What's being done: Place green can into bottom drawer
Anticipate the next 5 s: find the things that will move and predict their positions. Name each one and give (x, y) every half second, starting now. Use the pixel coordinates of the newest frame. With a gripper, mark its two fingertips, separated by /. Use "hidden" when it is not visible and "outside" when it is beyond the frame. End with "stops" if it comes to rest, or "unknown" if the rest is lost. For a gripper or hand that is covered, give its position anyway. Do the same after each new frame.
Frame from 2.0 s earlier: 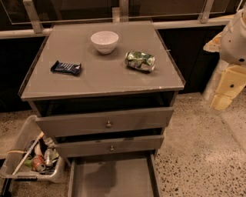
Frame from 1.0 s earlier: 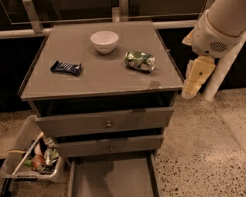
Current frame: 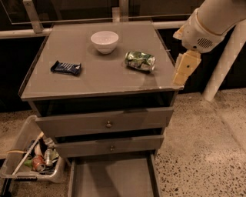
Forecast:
robot gripper: (175, 87)/(174, 36) (166, 83)/(163, 35) (158, 79)/(157, 32) (156, 78)/(157, 37) (154, 77)/(158, 42) (149, 76)/(154, 46) (146, 77)/(150, 49) (143, 73)/(147, 53) (142, 69)/(146, 55) (143, 70)/(147, 55) (144, 71)/(148, 55)

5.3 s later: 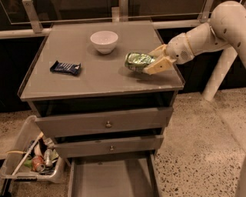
green soda can: (141, 63) (147, 66) (153, 77) (159, 94) (162, 113) (163, 117) (155, 126) (143, 139) (136, 147) (136, 148) (133, 152)
robot gripper: (145, 71)/(148, 55) (153, 74)/(154, 56) (160, 87)/(160, 67) (165, 105)/(165, 84) (168, 124)/(168, 104) (168, 128)/(169, 109) (160, 136)/(162, 118) (148, 148)/(150, 132) (140, 157)/(143, 141) (139, 158)/(142, 142) (136, 162)/(139, 147)

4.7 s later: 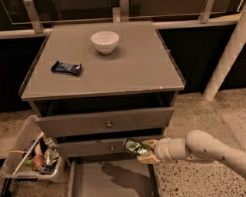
green soda can: (136, 149) (132, 154) (130, 159) (129, 163) (128, 165) (125, 167) (122, 170) (122, 171) stops
robot gripper: (138, 158)/(142, 143) (134, 163)/(138, 149) (132, 169)/(135, 155) (131, 172)/(134, 159) (129, 174)/(132, 160) (127, 175)/(130, 163) (124, 179)/(127, 165) (123, 179)/(126, 166) stops

